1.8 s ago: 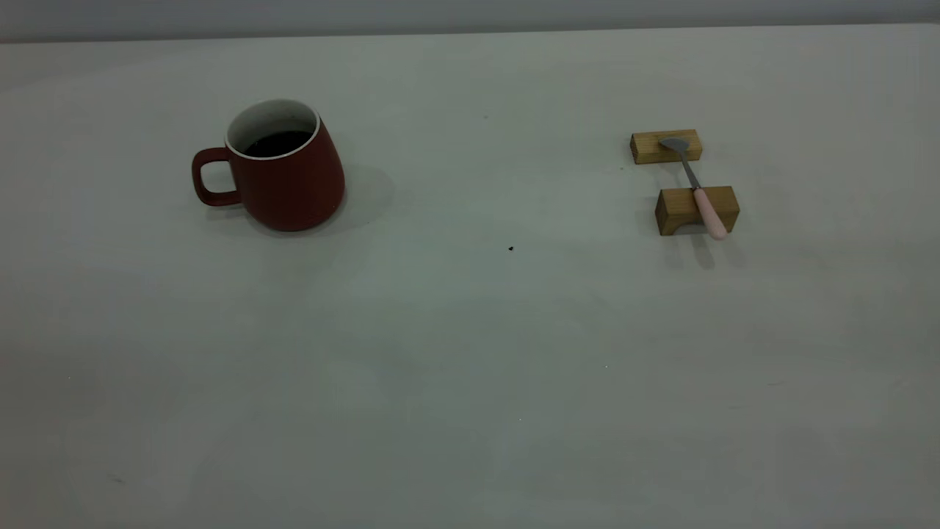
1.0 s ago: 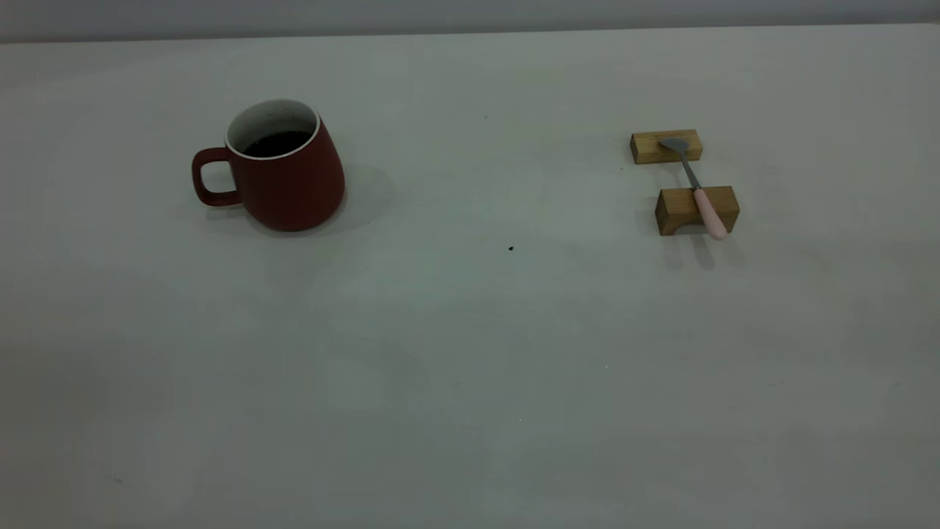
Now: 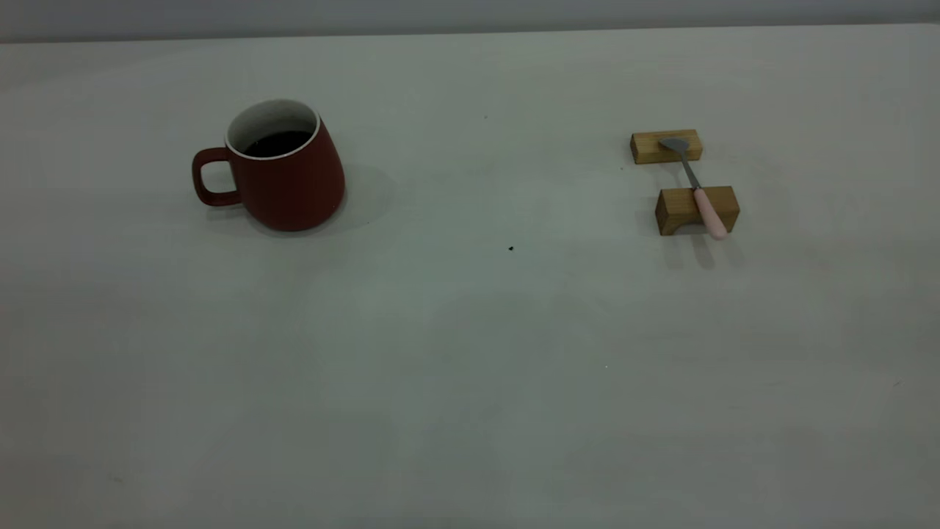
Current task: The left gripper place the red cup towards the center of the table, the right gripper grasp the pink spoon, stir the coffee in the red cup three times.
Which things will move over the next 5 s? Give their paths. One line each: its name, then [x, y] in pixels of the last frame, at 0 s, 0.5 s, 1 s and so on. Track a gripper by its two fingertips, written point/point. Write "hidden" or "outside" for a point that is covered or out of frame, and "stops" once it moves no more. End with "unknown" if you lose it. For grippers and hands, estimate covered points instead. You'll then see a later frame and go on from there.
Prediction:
red cup: [278, 166] [278, 166] [278, 166] [278, 166] [278, 166] [299, 166] [408, 173] [489, 178] stops
robot's left gripper: outside outside [130, 129]/[159, 143] [176, 123]/[189, 140] [205, 140]/[206, 162] [241, 167]/[236, 192] [354, 181]/[351, 210] [436, 178]/[437, 210] [376, 50]/[382, 82] outside outside

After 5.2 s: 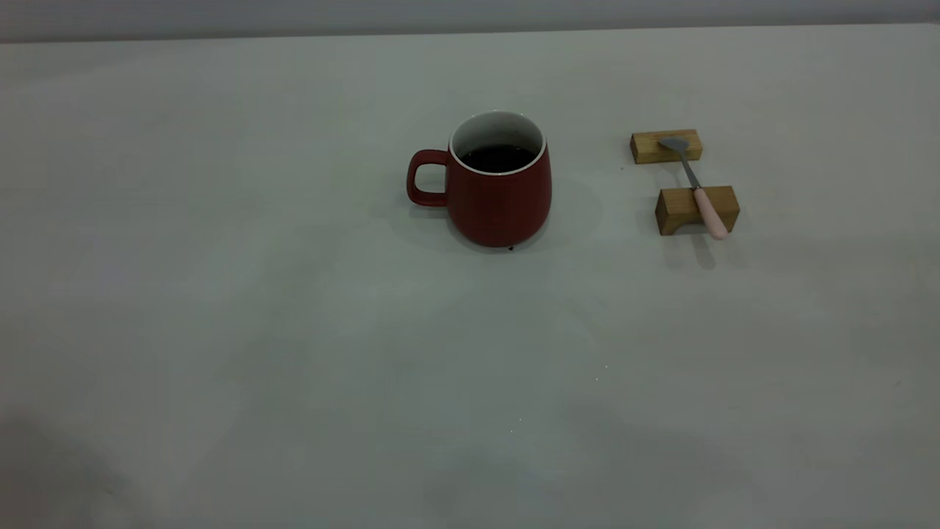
pink-handled spoon: [698, 188] [698, 188] [698, 188] [698, 188] [698, 188] [698, 188] [698, 188] [698, 188] [692, 183] [617, 117] [542, 51]
robot's right gripper: outside outside outside outside outside [762, 102]/[836, 103] [709, 177]/[773, 177] [690, 208]/[751, 208] [683, 244]/[737, 243] [707, 191]/[720, 192] [510, 17]/[520, 35]

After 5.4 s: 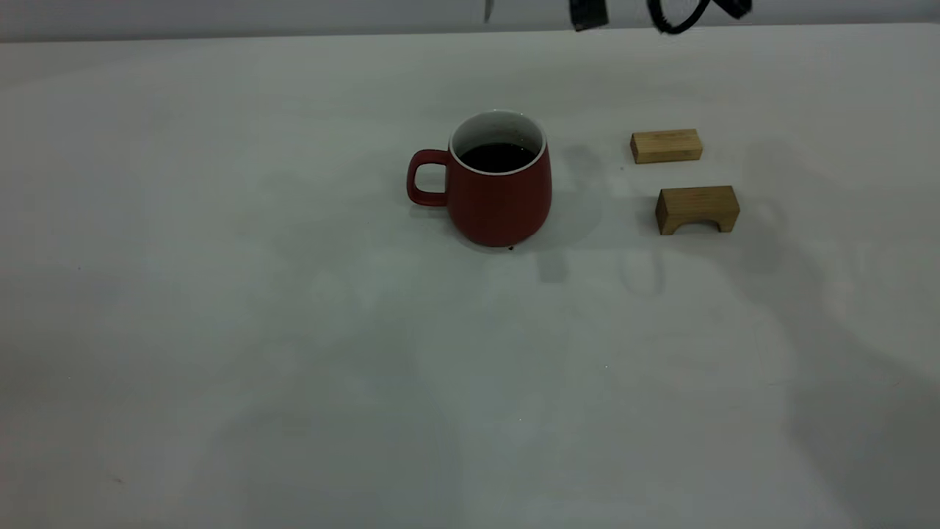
pink-handled spoon: [488, 3] [479, 24] [500, 83] [496, 117] [477, 121] [465, 123] [478, 113] [484, 118] [488, 135] [509, 129] [509, 126]
robot's right gripper: outside outside [465, 45]/[463, 56] [458, 78]/[457, 89] [473, 71]/[472, 81] [443, 73]/[442, 84] [449, 88]/[447, 99] [490, 77]/[487, 87] [457, 86]/[455, 100] [454, 78]/[468, 141] [579, 121]/[614, 144]

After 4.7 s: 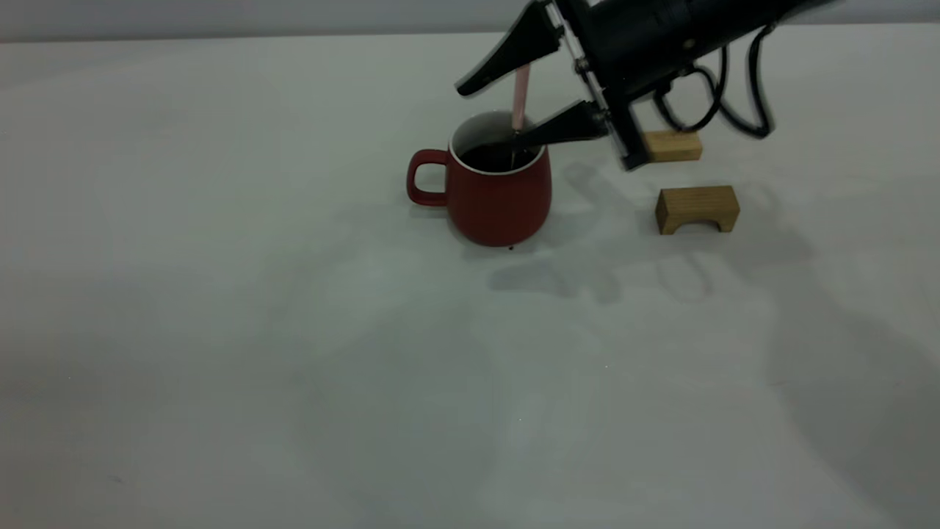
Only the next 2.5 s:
robot's right gripper: [461, 85]/[489, 147] [679, 66]/[707, 73] outside outside outside outside

